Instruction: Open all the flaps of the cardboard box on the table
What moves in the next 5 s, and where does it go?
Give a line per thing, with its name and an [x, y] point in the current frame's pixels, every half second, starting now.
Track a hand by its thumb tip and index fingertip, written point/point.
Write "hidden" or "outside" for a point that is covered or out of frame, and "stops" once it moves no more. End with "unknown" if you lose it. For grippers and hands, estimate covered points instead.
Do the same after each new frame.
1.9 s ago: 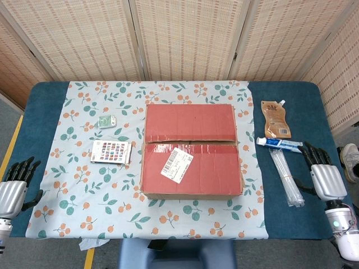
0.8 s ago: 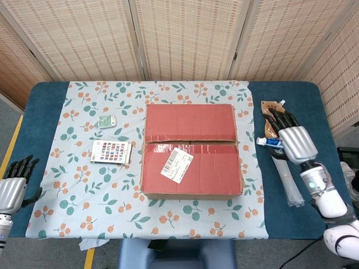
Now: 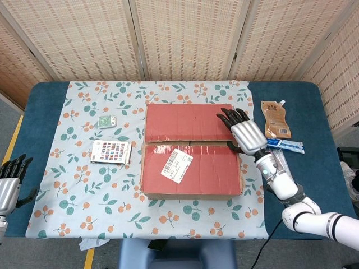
right robot hand: [228, 142]/[217, 115] [226, 127]/[215, 92] [229, 98]/[223, 62] [234, 89]/[228, 54] [236, 114]/[228, 79] [230, 138]/[222, 104] [232, 153]/[225, 137] [232, 159]/[226, 148] [234, 158]/[228, 146] [235, 162]/[230, 147] [242, 181]/[233, 156]

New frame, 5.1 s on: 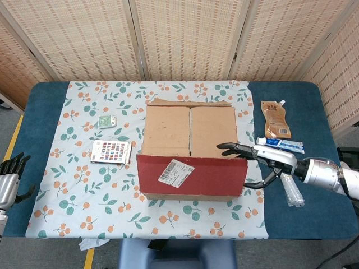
left robot hand: [34, 185]/[30, 156] [34, 187]/[31, 156] [35, 186]/[33, 157] [31, 185]/[31, 157] [26, 181]/[31, 159] [24, 180]/[30, 158] [24, 180]/[29, 158] [22, 180]/[28, 158] stops
right robot hand: [244, 185]/[234, 159] [243, 220]/[231, 192] [249, 226]/[238, 196] [228, 176]/[215, 161] [191, 156]/[194, 147] [182, 148]/[191, 144] [179, 151]/[188, 146] [178, 152]/[187, 146] [184, 151]/[194, 144] [196, 145]/[209, 140] [233, 144]/[247, 141]

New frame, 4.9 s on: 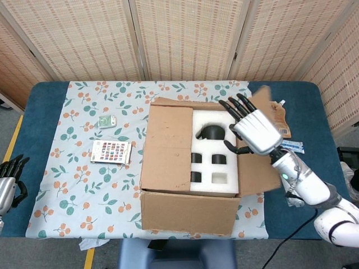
left robot hand: [19, 181]/[29, 159] [23, 177]/[32, 153] [63, 165]/[78, 151] [109, 168]/[125, 144] [131, 151]/[147, 149] [157, 154]/[170, 153] [177, 147]/[188, 150] [186, 147]/[196, 149] [185, 148]/[192, 150] [183, 145]/[190, 145] [178, 137]/[185, 133]
right robot hand: [224, 141]/[240, 139] [266, 153]/[277, 148] [297, 163]/[304, 155] [313, 163]/[319, 146] [320, 160]/[324, 142] [323, 159]/[328, 141] [325, 158]/[329, 141] [328, 157]/[329, 141] [328, 158]/[329, 142] [323, 161]/[324, 145] [320, 163]/[320, 147]

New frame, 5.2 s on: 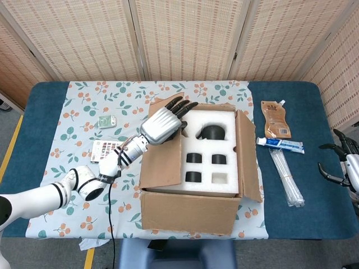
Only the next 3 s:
red and brown cardboard box: [192, 155] [186, 151] [184, 151] stops
left robot hand: [176, 134]/[183, 129] [155, 121]/[162, 117] [142, 114]/[151, 105] [121, 108]/[131, 94] [99, 100]/[106, 87] [73, 118]/[78, 93] [58, 160]/[61, 133]
right robot hand: [319, 164]/[319, 147] [313, 163]/[314, 146] [311, 164]/[312, 146] [309, 165]/[309, 147] [310, 165]/[310, 147] [311, 164]/[313, 142] [307, 161]/[310, 135]

